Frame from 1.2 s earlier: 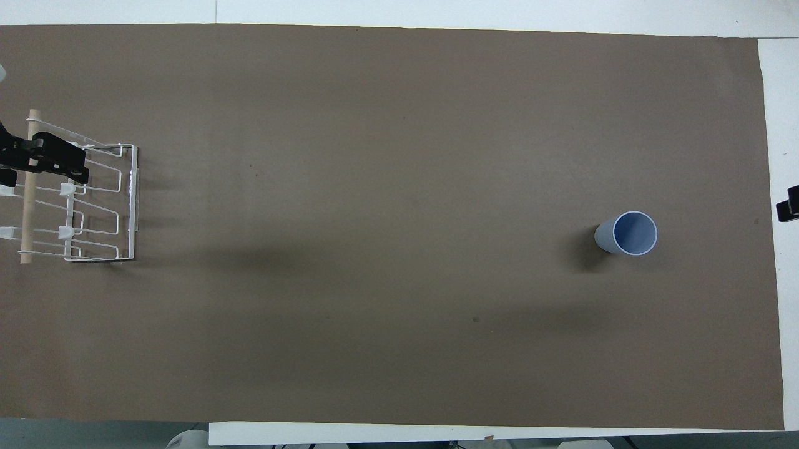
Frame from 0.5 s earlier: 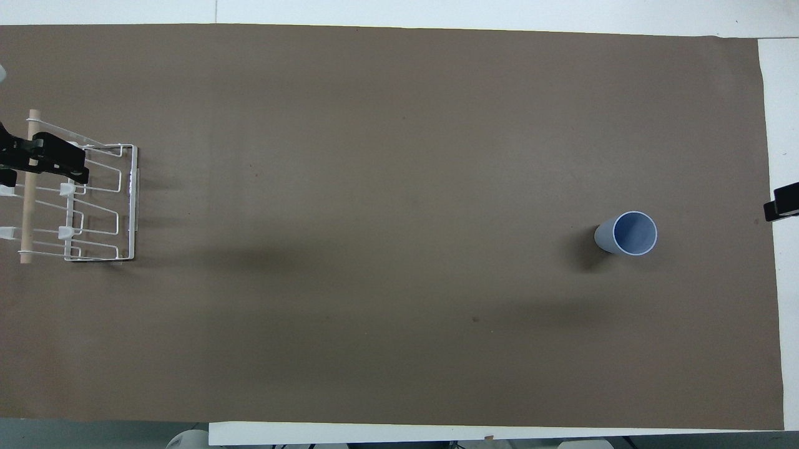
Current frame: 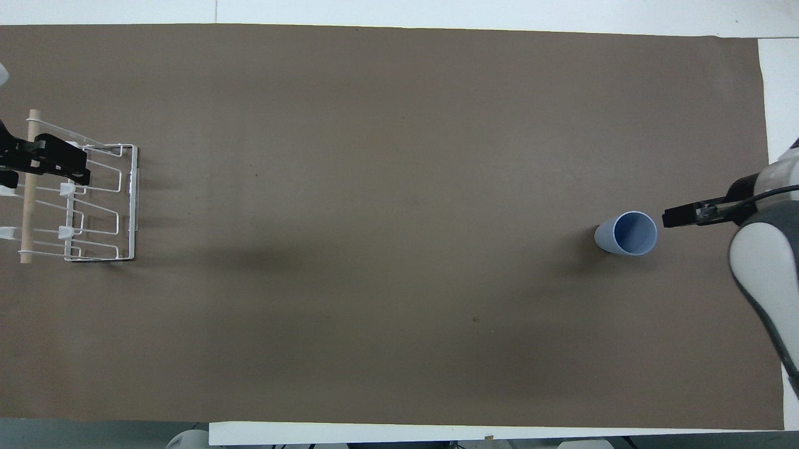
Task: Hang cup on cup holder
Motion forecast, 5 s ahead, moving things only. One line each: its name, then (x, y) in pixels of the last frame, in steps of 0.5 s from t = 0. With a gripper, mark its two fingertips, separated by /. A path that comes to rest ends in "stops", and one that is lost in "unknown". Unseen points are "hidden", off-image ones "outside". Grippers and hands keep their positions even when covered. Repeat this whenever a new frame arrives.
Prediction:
blue plastic cup: (625, 233) (625, 233) (625, 233) (573, 222) (444, 198) (281, 228) (265, 240) (260, 235) (259, 238) (185, 227) hidden
robot's left gripper: (82, 177)/(14, 181) (83, 178)/(15, 181) (96, 191)/(29, 193) (99, 187)/(31, 201) (156, 164)/(113, 215) (248, 146)/(236, 213) (263, 180)/(248, 244) (270, 210)/(254, 268) (273, 216)/(259, 266) (178, 201)/(158, 246) (74, 134)/(47, 173)
robot's right gripper: (718, 213)/(666, 220) (670, 220)/(631, 229) (651, 224)/(640, 228) (615, 224)/(613, 225) (466, 204)/(464, 203) (296, 247)/(295, 246) (284, 253)/(282, 252) (277, 251)/(275, 249) (283, 250)/(273, 241) (411, 185)/(373, 164) (590, 159)/(544, 148)

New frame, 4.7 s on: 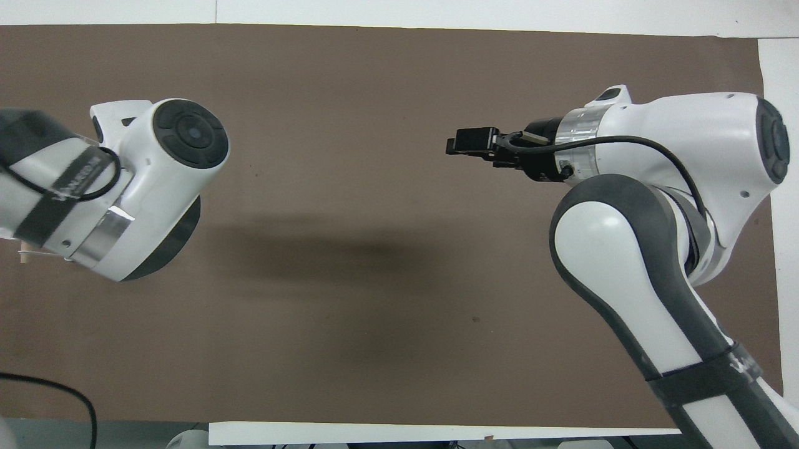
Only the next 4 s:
blue plastic cup: hidden (22, 90) (29, 111) (56, 133) (83, 149) (94, 155) stops
robot's left gripper: (121, 179)/(97, 220) (39, 89)/(15, 129) (29, 99)/(16, 141) (48, 124)/(38, 165) (60, 104)/(50, 154) (62, 112)/(32, 159) (98, 156)/(47, 189) (110, 178)/(45, 193) (73, 193)/(1, 197)
robot's right gripper: (496, 159)/(454, 147) (696, 166)/(641, 156) outside/(750, 205) outside/(763, 213) outside/(762, 214) outside/(758, 214) outside/(758, 225) outside/(752, 220) outside/(754, 220)

